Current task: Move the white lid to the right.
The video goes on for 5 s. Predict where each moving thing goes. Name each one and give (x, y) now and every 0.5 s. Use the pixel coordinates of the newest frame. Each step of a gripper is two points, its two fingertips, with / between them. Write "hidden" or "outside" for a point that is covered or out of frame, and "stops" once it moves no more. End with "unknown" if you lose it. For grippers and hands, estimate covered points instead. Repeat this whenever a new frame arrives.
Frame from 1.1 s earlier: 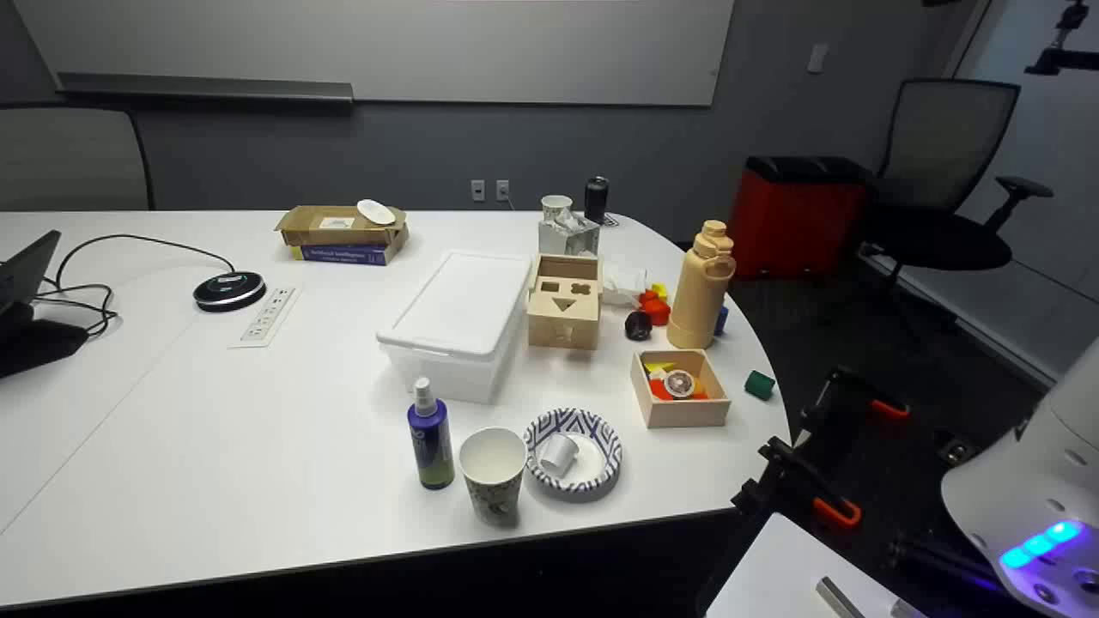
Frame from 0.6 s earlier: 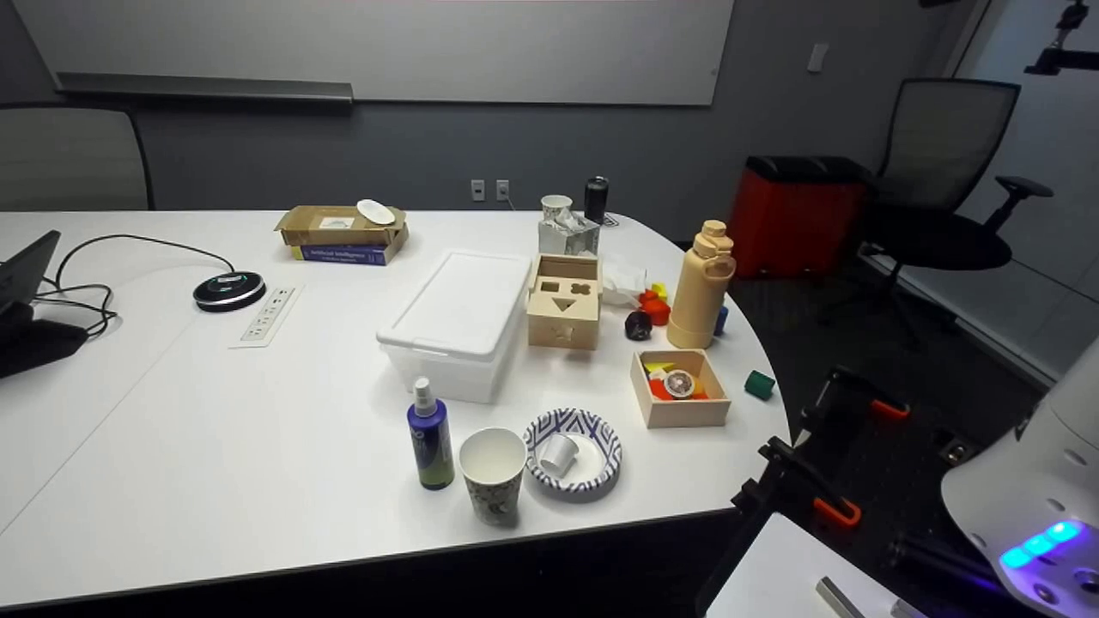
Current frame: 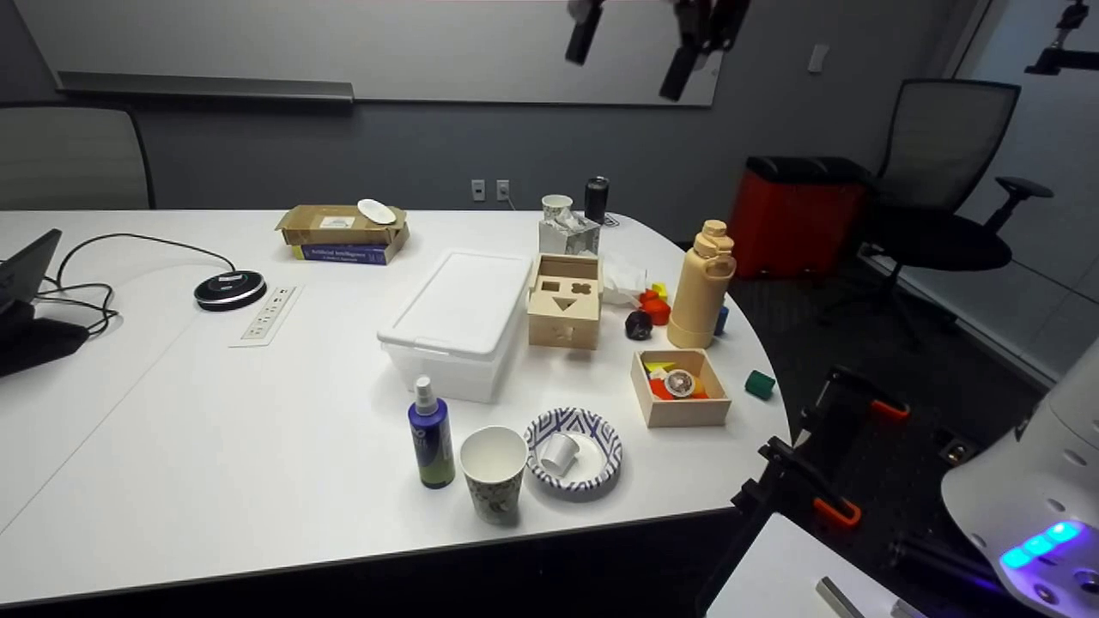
gripper: (663, 95)/(578, 61) (557, 179)/(486, 164) (508, 240)/(447, 233) (496, 289)/(439, 283) (499, 328)/(445, 323) (494, 349)/(440, 344) (492, 356)/(440, 351) (487, 352)/(436, 347) (494, 338)/(445, 331) (499, 327)/(451, 319) (506, 316)/(461, 308)

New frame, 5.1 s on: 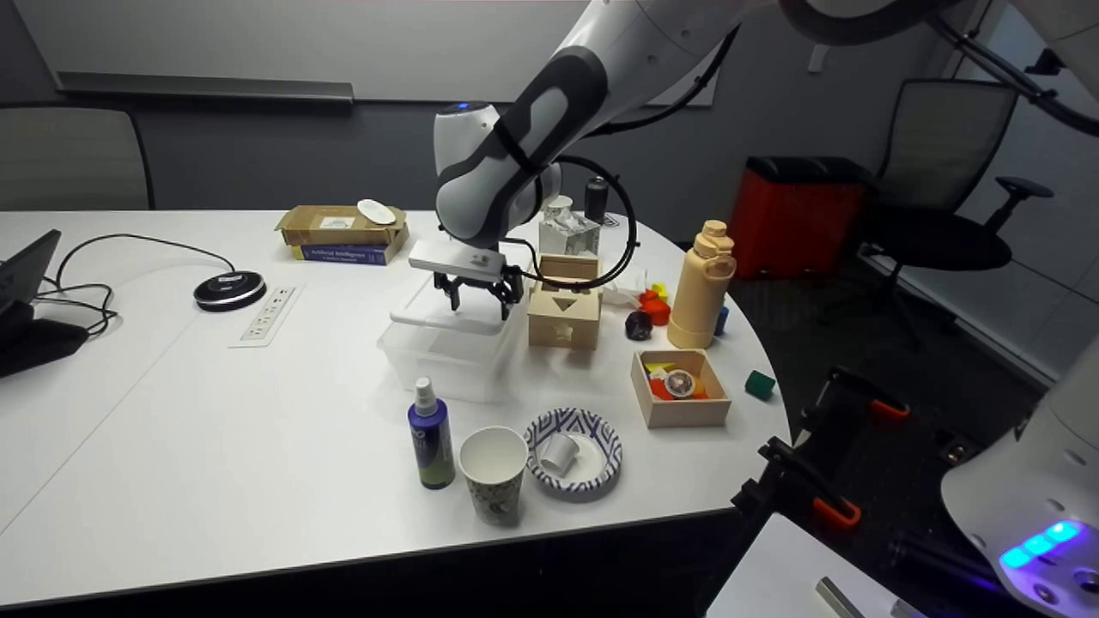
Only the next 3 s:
white plastic lid: (469, 280) (469, 279) (471, 275) (477, 268) (483, 260) stops
gripper: (504, 315)/(458, 307) (484, 324)/(435, 316) (489, 333)/(440, 326) (500, 328)/(454, 321) (511, 315)/(466, 307) (514, 312)/(470, 303) (489, 326)/(442, 317)

